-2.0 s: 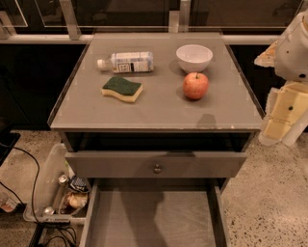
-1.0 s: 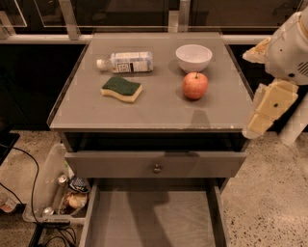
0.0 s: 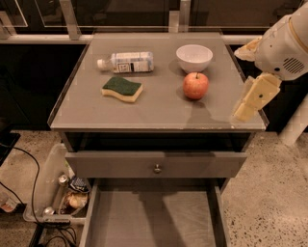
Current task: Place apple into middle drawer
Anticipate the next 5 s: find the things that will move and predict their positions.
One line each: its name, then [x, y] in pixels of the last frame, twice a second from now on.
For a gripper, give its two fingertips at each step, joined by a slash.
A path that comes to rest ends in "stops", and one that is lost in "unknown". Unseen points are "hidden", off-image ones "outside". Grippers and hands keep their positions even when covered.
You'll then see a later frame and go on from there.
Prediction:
red apple: [195, 86] [195, 86] [195, 86] [195, 86] [195, 86] [195, 86] [195, 86] [195, 86] [195, 85] [196, 84] [205, 82]
robot gripper with yellow fingers: [237, 122]/[236, 53] [226, 122]/[236, 62] [215, 116]/[231, 66] [204, 108]/[225, 65] [195, 104]/[217, 63] [188, 102]/[210, 63] [181, 101]/[203, 66] [182, 98]/[199, 71] [183, 94]/[196, 76] [185, 92]/[197, 75] [193, 91]/[205, 72]

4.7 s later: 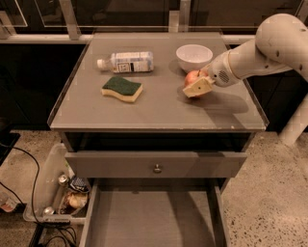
red apple: [197, 84] [209, 82] [224, 83] [235, 95] [239, 105] [240, 115] [237, 145] [229, 173] [218, 183] [206, 193] [198, 198]
robot gripper with yellow fingers: [185, 92]/[198, 74] [197, 90]/[209, 71] [210, 93]/[222, 71] [219, 105]/[233, 81] [221, 115]/[237, 90] [222, 125]/[238, 100] [218, 156]/[236, 129] [211, 185]/[229, 157] [201, 194]/[218, 167] [191, 204]/[208, 177] [185, 208]/[200, 184]

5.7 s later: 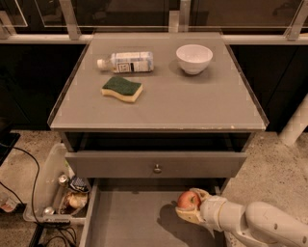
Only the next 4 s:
red apple: [189, 203] [186, 204] [183, 205] [179, 204] [175, 204] [173, 204] [173, 204] [171, 205] [168, 206]
robot gripper with yellow fingers: [178, 211]/[191, 191] [174, 212]/[188, 192] [172, 212]/[186, 193] [168, 211]/[182, 194] [165, 211]/[179, 194] [163, 211]/[177, 195] [163, 211]/[177, 195] [161, 216]/[179, 194] [158, 220]/[181, 193]

